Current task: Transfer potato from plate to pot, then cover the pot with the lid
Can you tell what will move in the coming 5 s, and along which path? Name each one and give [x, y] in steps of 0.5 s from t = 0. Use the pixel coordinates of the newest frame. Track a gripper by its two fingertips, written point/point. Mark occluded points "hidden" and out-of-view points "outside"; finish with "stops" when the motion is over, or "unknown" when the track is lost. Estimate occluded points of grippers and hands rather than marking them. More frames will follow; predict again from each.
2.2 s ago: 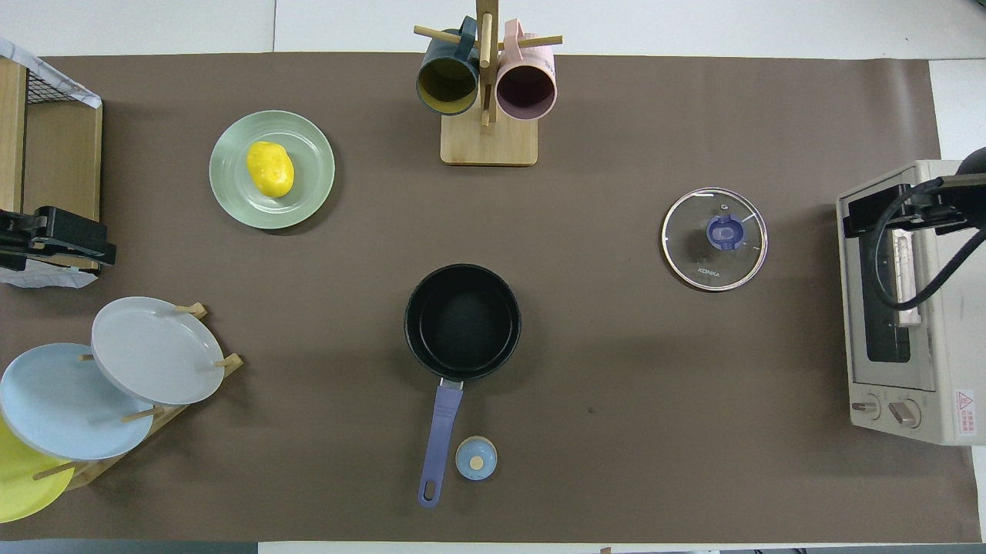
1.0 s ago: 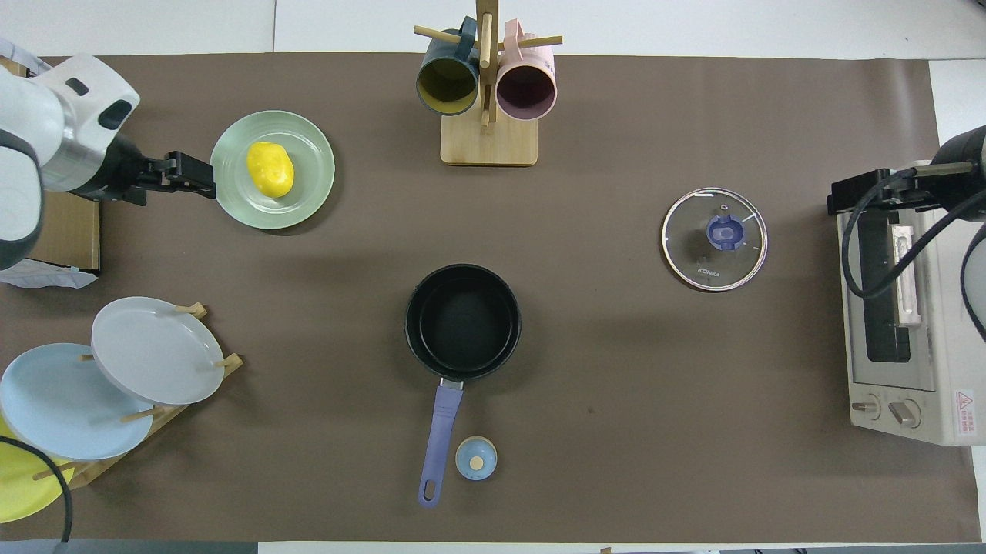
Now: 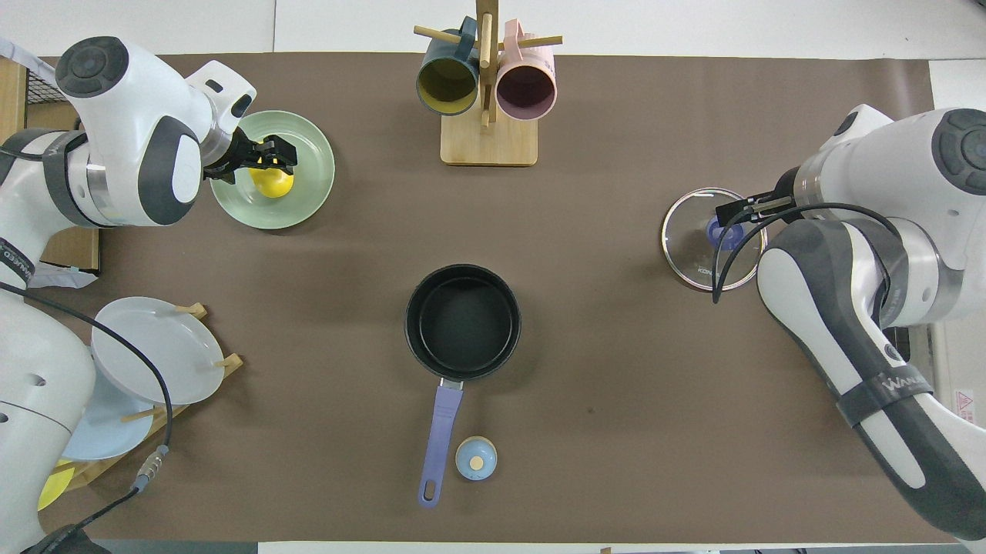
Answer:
yellow potato: [270, 168] [270, 168] [270, 168] [269, 167] [291, 177] [398, 254] [464, 315] [468, 335] [459, 338] [453, 344] [452, 344]
glass lid with blue knob: [713, 239] [713, 239] [713, 239] [713, 239] [713, 239] [713, 239] [714, 239] [716, 237] [714, 232] [690, 248] [678, 251]
robot's left gripper: [286, 166]/[233, 176] [286, 150]/[233, 159] [296, 156]/[244, 164] [287, 163]/[251, 167] [284, 143]/[246, 154] [448, 243]/[403, 252] [485, 300]/[445, 304] [492, 317]/[452, 317] [484, 322]/[444, 319] [479, 330]/[441, 327] [481, 333]/[437, 329]
robot's right gripper: [784, 204]/[724, 216] [763, 218]/[707, 231] [752, 223]/[699, 235] [750, 225]/[698, 236] [745, 228]/[697, 239] [744, 229]/[698, 239] [738, 230]/[702, 238] [741, 228]/[705, 237] [755, 217]/[713, 228] [716, 235]/[672, 247] [708, 238]/[664, 249]

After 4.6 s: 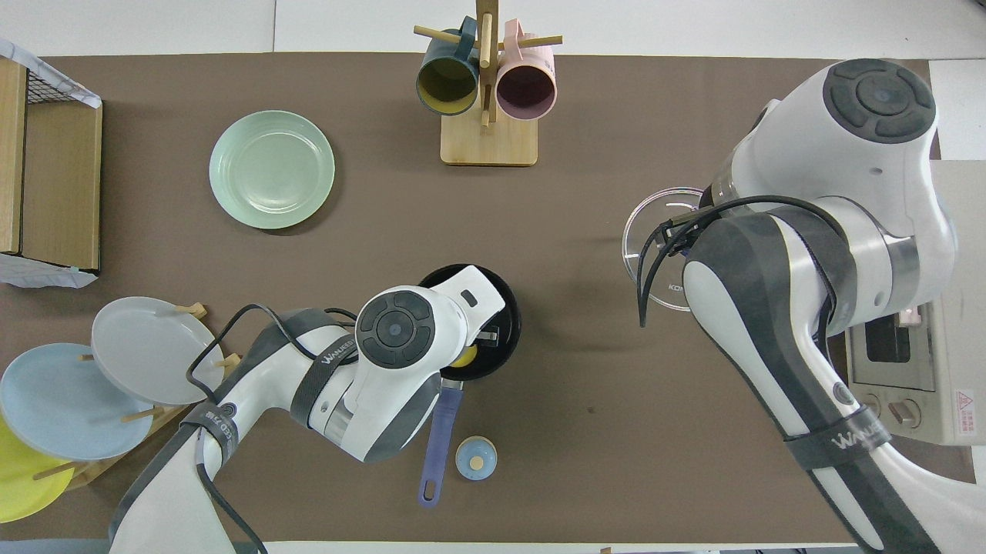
glass lid with blue knob: [686, 249] [677, 251] [664, 250] [615, 250] [506, 295] hidden hidden hidden hidden hidden hidden
robot's left gripper: [479, 331]/[440, 328] [483, 333]/[435, 329] [477, 315]/[418, 312] [344, 235]/[273, 239] [144, 223]/[68, 229] [118, 241]/[37, 245] [90, 253]/[1, 257] [74, 253]/outside [75, 253]/outside [79, 253]/outside [81, 254]/outside
robot's right gripper: [715, 236]/[671, 248] [705, 239]/[661, 250] [697, 237]/[653, 249] [648, 237]/[602, 245] [532, 279]/[485, 281] [477, 305]/[433, 304] [478, 310]/[434, 309] [484, 318]/[442, 317] [486, 322]/[444, 320] [484, 322]/[442, 320] [493, 323]/[433, 320]

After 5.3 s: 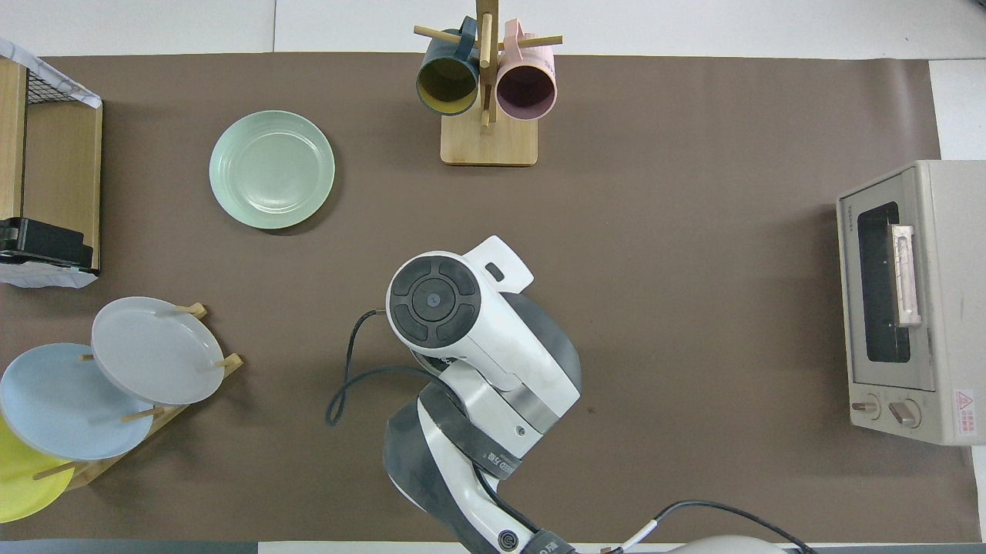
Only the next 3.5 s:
robot's left gripper: [80, 255]/outside [69, 257]/outside [76, 273]/outside [86, 277]/outside stops
robot's right gripper: [495, 319]/[433, 316] [586, 262]/[516, 254] [842, 225]/[758, 219] [901, 238]/[814, 235] [927, 247]/[841, 242] [928, 248]/[841, 242] [924, 251]/[838, 246] [924, 258]/[838, 253]

